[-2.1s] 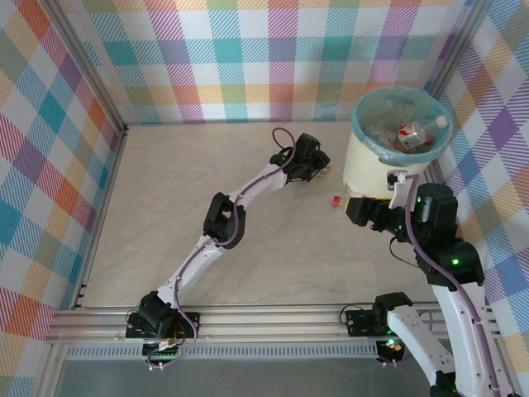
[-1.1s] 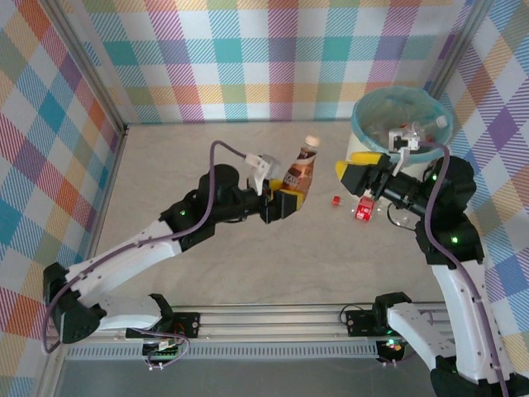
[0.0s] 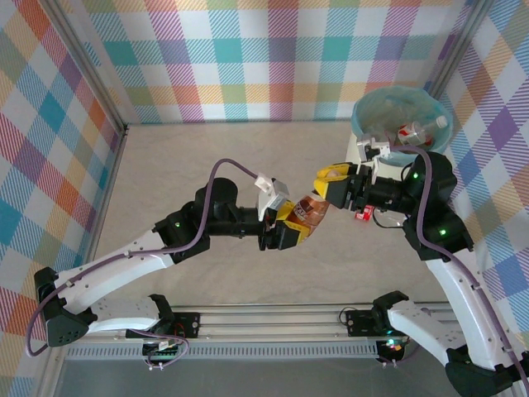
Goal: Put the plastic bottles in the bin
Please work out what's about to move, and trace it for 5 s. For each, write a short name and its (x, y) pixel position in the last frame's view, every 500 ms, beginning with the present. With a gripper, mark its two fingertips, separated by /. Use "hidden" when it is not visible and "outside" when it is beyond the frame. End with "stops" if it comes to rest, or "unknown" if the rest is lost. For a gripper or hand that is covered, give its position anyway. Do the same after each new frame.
brown-label plastic bottle: (312, 208) (338, 178) (385, 141) (406, 137) (406, 141) (408, 146) stops
robot's left gripper: (303, 215)/(308, 230) (289, 197)/(301, 223) (276, 190)/(290, 217) (275, 190)/(289, 217) (277, 192)/(291, 217) (281, 193)/(296, 217) (292, 194)/(314, 211) (296, 199)/(320, 211) (302, 200)/(325, 212) stops
robot's right gripper: (315, 181)/(318, 174) (336, 158)/(343, 152) (388, 98)/(405, 94) (417, 97)/(433, 95) (400, 109)/(425, 107) (396, 110)/(414, 110) (390, 142)/(410, 144) (372, 211)/(392, 220) (396, 214)/(406, 239) (406, 205)/(408, 233) (408, 198)/(408, 226)

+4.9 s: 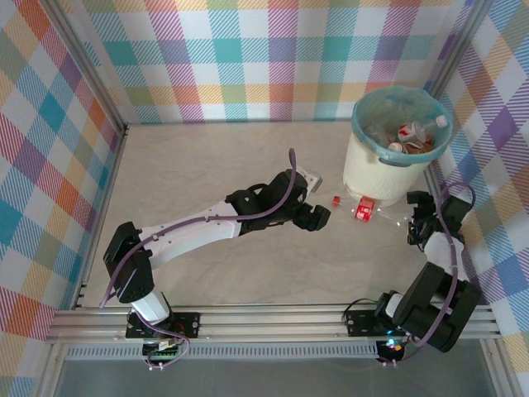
clear bottle with red cap: (371, 211) (369, 212) (367, 211) (366, 210) (367, 210) (367, 210) (367, 210) (370, 208) (373, 205) (370, 202) (375, 179)
robot's left gripper: (302, 200)/(325, 214) (298, 198)/(322, 211) (298, 198)/(321, 211) (297, 198)/(321, 211) (295, 199)/(319, 212) (295, 199)/(319, 212) (294, 199)/(318, 212) (293, 200)/(317, 213) (288, 198)/(313, 211) (284, 193)/(309, 206) (268, 179)/(294, 194)
robot's right gripper: (409, 198)/(409, 226) (407, 199)/(404, 226) (404, 201)/(402, 229) (400, 204)/(400, 232) (397, 209)/(394, 237) (398, 208)/(393, 235) (400, 206)/(392, 233) (394, 206)/(387, 230) (397, 208)/(395, 225) (402, 194)/(408, 210) (397, 166)/(411, 177)

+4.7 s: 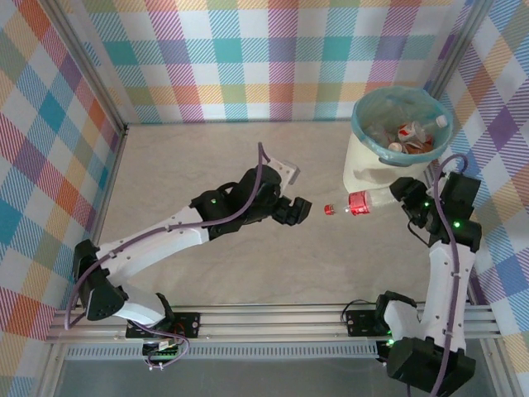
brown-label plastic bottle: (411, 147) (411, 147) (411, 147) (411, 148) (411, 148) (409, 149) (412, 149) (416, 149) (420, 150) (424, 151) (425, 151)
clear bottle with red cap: (368, 200) (378, 169) (401, 125) (397, 126) (391, 131) (387, 129) (393, 123) hidden hidden hidden hidden
robot's left gripper: (280, 189)/(306, 202) (261, 175)/(288, 190) (256, 176)/(284, 189) (257, 177)/(285, 189) (257, 179)/(285, 191) stops
robot's right gripper: (394, 186)/(404, 200) (409, 141)/(426, 152) (431, 93)/(452, 103) (433, 96)/(457, 103) (396, 99)/(418, 102) (392, 97)/(413, 99) (402, 84)/(424, 86) (409, 65)/(432, 68) (376, 89)/(396, 88) (367, 112)/(388, 109) (373, 121)/(398, 122)

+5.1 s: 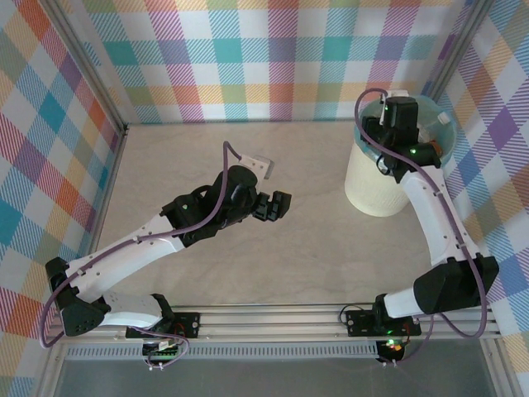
robot's left gripper: (257, 183)/(285, 194) (257, 184)/(285, 194) (257, 183)/(285, 194) (257, 184)/(285, 194) (260, 186)/(288, 196) (262, 184)/(290, 194) (263, 184)/(291, 194) (263, 185)/(291, 194) (262, 185)/(290, 194) (239, 177)/(269, 184) (148, 195)/(182, 185)
robot's right gripper: (372, 122)/(398, 123) (387, 94)/(417, 98) (377, 112)/(391, 114) (378, 115)/(393, 118) (367, 111)/(390, 118) (377, 112)/(406, 125) (387, 110)/(415, 125) (383, 116)/(398, 123) (378, 106)/(403, 117) (366, 109)/(394, 115) (332, 212)/(354, 206)

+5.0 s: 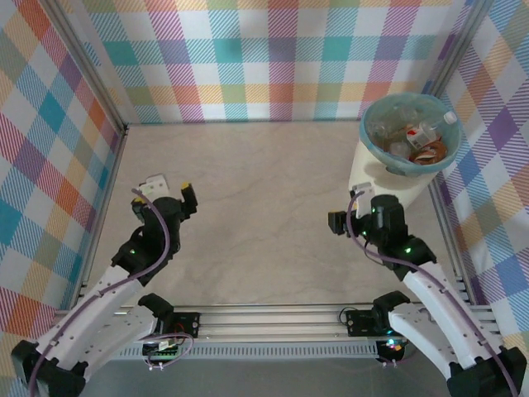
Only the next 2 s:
brown-label plastic bottle: (427, 154) (427, 154) (429, 151) (433, 148) (438, 146)
clear bottle with red cap: (399, 150) (399, 150) (400, 147) (404, 144) (407, 141)
white bin with blue liner: (401, 153) (401, 153) (403, 151) (407, 149) (411, 146)
robot's left gripper: (149, 194)/(182, 185) (154, 212)/(184, 207) (169, 204)/(197, 204) (173, 198)/(201, 199) (166, 196)/(194, 194)
robot's right gripper: (332, 211)/(354, 205) (333, 219)/(357, 212) (337, 201)/(362, 194) (338, 195)/(363, 190) (343, 191)/(369, 188)

